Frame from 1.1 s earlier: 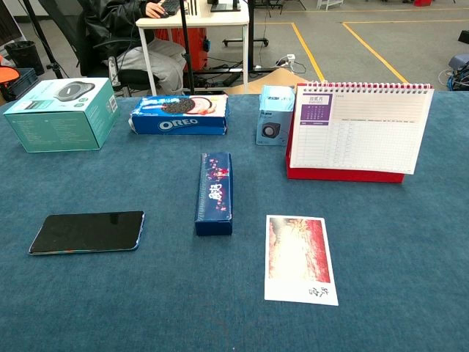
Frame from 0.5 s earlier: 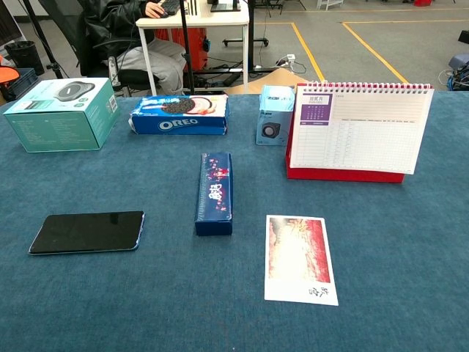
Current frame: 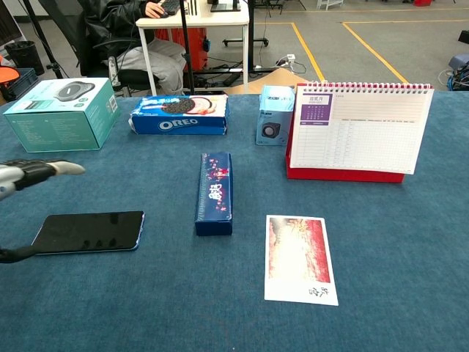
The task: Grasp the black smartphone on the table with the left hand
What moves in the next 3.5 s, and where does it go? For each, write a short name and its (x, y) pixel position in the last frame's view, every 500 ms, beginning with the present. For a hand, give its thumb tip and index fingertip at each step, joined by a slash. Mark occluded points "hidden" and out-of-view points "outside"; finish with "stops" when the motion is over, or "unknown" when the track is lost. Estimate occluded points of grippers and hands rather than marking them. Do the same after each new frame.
black smartphone: (89, 232) (89, 232) (90, 229) (90, 223) (87, 228) (74, 245) (64, 249) (70, 230)
left robot hand: (36, 249)/(85, 170) (76, 252)/(113, 184) (93, 251)/(123, 195) (91, 243)/(121, 202) (86, 248)/(119, 210) (66, 264)/(106, 230) (54, 260)/(95, 234) (65, 226)/(105, 213)

